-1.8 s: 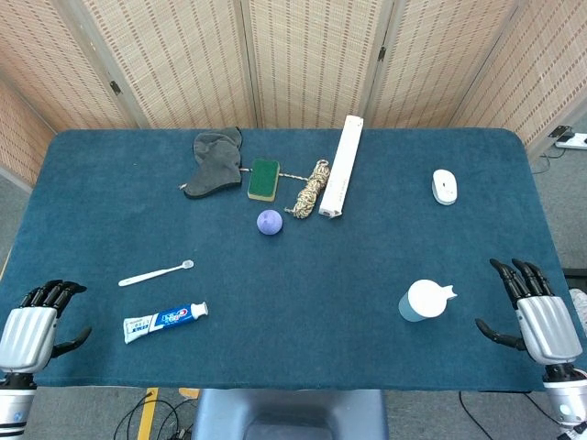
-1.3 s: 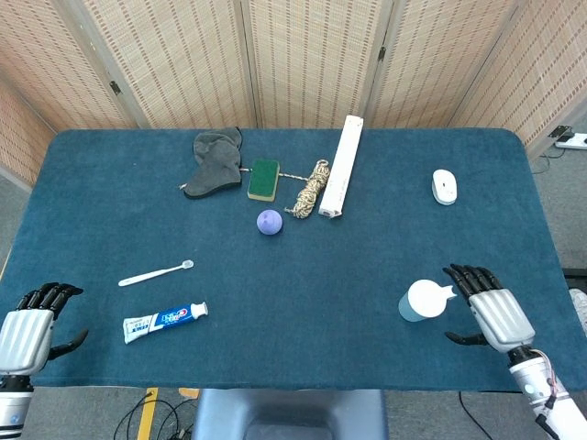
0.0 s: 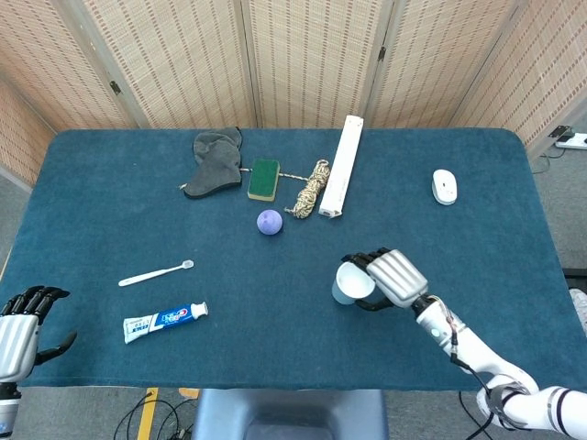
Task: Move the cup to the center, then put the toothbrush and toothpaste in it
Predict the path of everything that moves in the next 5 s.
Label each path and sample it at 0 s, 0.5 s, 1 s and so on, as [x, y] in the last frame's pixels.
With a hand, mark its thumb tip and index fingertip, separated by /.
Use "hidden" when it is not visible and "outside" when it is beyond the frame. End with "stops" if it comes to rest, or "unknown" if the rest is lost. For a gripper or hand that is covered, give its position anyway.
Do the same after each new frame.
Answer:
white cup with handle: [354, 282] [291, 274] [264, 272] [258, 271] stops
left robot hand: [75, 332]/[69, 293] [73, 334]/[66, 295] [71, 336]/[64, 296] [80, 328]/[75, 288] [109, 304]/[109, 267] [142, 285]/[145, 254] [156, 283]/[159, 257] [158, 290]/[162, 267] [160, 293]/[164, 272] [163, 291]/[165, 273] [161, 287]/[164, 274]
right robot hand: [356, 302]/[342, 259] [293, 292]/[277, 252] [271, 293]/[250, 248] [279, 292]/[254, 236] [322, 285]/[301, 225] [367, 289]/[350, 226] [379, 292]/[364, 228] [384, 290]/[372, 225] [387, 288]/[377, 223] [390, 287]/[381, 222] [392, 286]/[383, 221]

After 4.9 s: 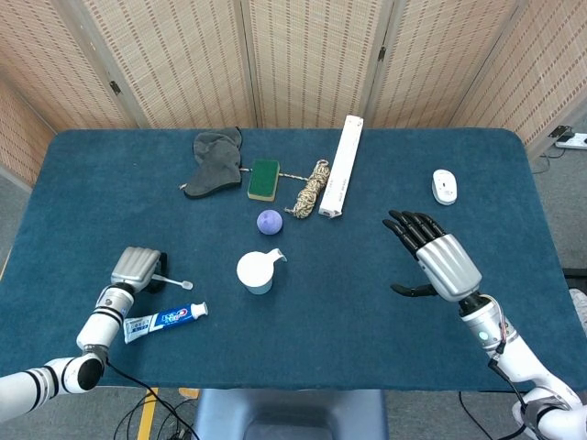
white toothbrush: [157, 277] [156, 277] [156, 277] [147, 261] [179, 262] [247, 268] [266, 259] [264, 263] [261, 279] stops
left robot hand: [161, 287]/[164, 274] [160, 286]/[162, 273] [160, 283]/[160, 272] [148, 265]/[145, 258] [187, 262]/[185, 253] [253, 270]/[253, 261] [274, 260]/[272, 250] [263, 259]/[264, 240] [229, 265]/[236, 232] [195, 289]/[204, 258] [185, 322]/[198, 288]
right robot hand: [392, 286]/[383, 221] [392, 286]/[384, 221] [393, 285]/[386, 220] [395, 283]/[390, 217] [400, 282]/[395, 215] [405, 280]/[402, 213] stops

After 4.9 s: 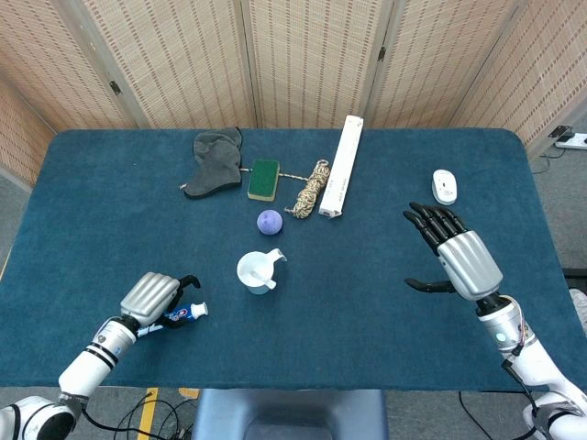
blue and white toothpaste tube: [165, 320] [165, 320] [166, 322] [173, 315] [189, 284] [177, 260] [150, 273] [134, 272] [128, 272] [123, 277] [116, 284]
left robot hand: [185, 321]/[199, 287] [183, 328]/[194, 295] [189, 334]/[197, 310] [192, 324]/[199, 302] [194, 286]/[194, 263] [167, 263]/[165, 242] [147, 273]/[145, 250] [121, 278]/[125, 242] [106, 275]/[108, 232] [105, 278]/[106, 233] [113, 285]/[118, 247]

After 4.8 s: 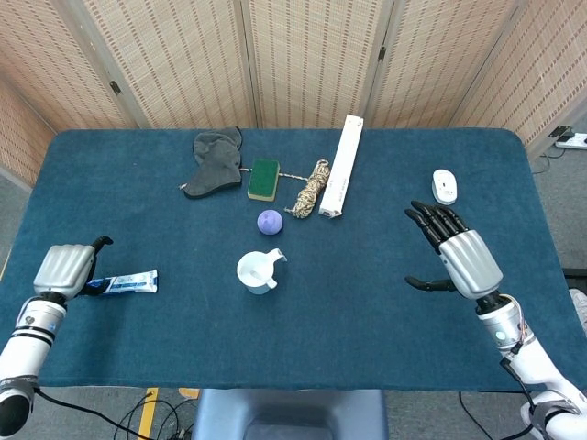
white toothbrush: [262, 278] [262, 278] [262, 278] [262, 278] [262, 278] [262, 278] [262, 278] [262, 278] [262, 278] [260, 278] [250, 281]
blue and white toothpaste tube: [116, 284] [116, 284] [116, 284] [119, 284] [145, 287] [161, 277] [167, 257] [187, 243] [229, 248] [253, 252] [251, 256]
left robot hand: [108, 281]/[112, 242] [121, 290]/[127, 255] [131, 296]/[138, 264] [136, 296]/[141, 269] [161, 299]/[167, 275] [172, 287]/[173, 262] [172, 265]/[168, 242] [183, 250]/[180, 230] [227, 255]/[226, 232] [253, 261]/[253, 235] [244, 265]/[246, 237]
right robot hand: [405, 278]/[405, 211] [407, 278]/[407, 211] [408, 278]/[410, 211] [409, 277]/[411, 210] [411, 276]/[414, 209] [414, 277]/[418, 209] [413, 279]/[415, 211] [410, 280]/[411, 212] [413, 280]/[416, 212] [419, 280]/[423, 212] [421, 279]/[426, 211]

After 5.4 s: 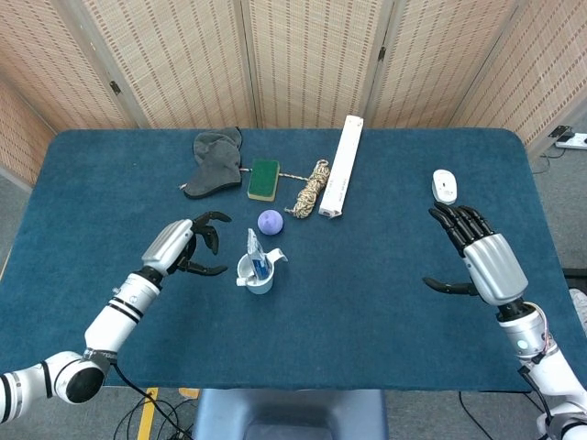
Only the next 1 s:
left robot hand: [227, 268]/[230, 220] [153, 263]/[148, 223] [87, 289]/[76, 254]
right robot hand: [423, 279]/[429, 210] [446, 281]/[455, 212] [470, 294]/[481, 230]

